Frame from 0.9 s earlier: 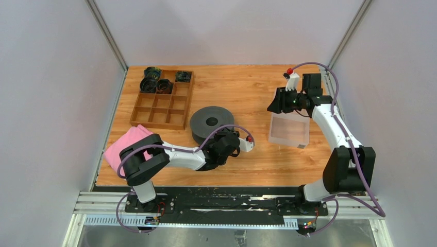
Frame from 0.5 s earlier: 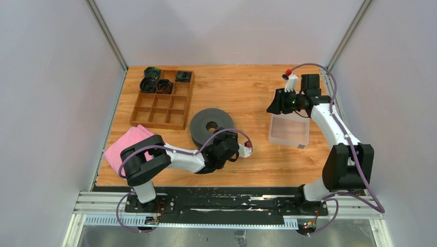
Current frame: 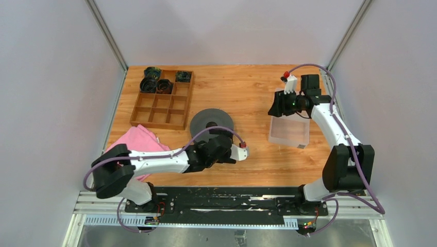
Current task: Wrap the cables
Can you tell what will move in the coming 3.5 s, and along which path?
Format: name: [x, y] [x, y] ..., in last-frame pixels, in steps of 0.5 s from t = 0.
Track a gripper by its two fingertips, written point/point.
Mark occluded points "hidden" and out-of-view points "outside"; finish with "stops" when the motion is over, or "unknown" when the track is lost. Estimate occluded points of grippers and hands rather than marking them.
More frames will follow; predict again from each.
robot's left gripper: [220, 129]/[223, 148] [199, 123]/[208, 141] [171, 112]/[189, 121] [143, 102]/[165, 105] [141, 108]/[163, 111] [135, 107]/[159, 112] stops
robot's right gripper: [269, 113]/[276, 111] [269, 115]/[280, 110] [266, 118]/[278, 112] [281, 113]/[299, 107] [292, 118]/[314, 112] stops

